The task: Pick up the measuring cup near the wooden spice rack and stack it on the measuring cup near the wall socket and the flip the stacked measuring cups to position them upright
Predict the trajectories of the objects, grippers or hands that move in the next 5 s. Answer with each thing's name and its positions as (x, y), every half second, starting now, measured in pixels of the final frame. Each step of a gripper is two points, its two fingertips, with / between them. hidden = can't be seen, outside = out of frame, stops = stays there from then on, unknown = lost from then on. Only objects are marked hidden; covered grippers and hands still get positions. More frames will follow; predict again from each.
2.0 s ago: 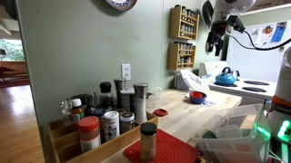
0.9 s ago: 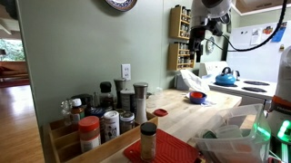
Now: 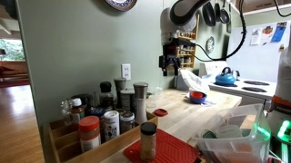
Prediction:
clear plastic measuring cup: (153, 101) (153, 101) (153, 101) (153, 101) (153, 100) (155, 92) (158, 85) (160, 79) (160, 80) (160, 84) (160, 88)
gripper: (176, 76)/(166, 76) (168, 78)/(158, 79) (162, 87)/(150, 88) (161, 93)/(149, 95) (158, 97)/(149, 98) (157, 96)/(150, 97) (160, 80)/(155, 81) (162, 74)/(157, 75) (163, 75)/(158, 76) (162, 79)/(158, 81) (163, 83)/(159, 84)

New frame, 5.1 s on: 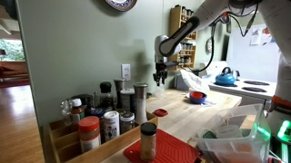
clear plastic measuring cup: (160, 89) (161, 92) (164, 92) (172, 92) (173, 92) (175, 93) (173, 95) (166, 98) stops
clear plastic measuring cup: (159, 92) (161, 93) (164, 93) (172, 93) (174, 94) (176, 94) (174, 95) (165, 98) stops
gripper: (163, 84)/(159, 86) (164, 87)/(160, 89) (166, 87)/(162, 89) (174, 85)/(171, 88) (177, 87)/(174, 91) (177, 87)/(174, 92) (176, 89)/(172, 96) (175, 89)/(170, 96) (174, 89)/(166, 93) (172, 91)/(164, 93) (169, 95)/(165, 95)

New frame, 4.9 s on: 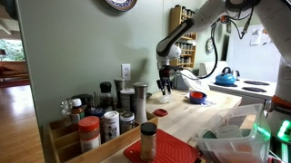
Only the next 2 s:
gripper: (170, 95)/(165, 95) (167, 93)/(166, 93) (168, 90)/(164, 90) (168, 83)/(160, 83) (169, 74)/(161, 75)

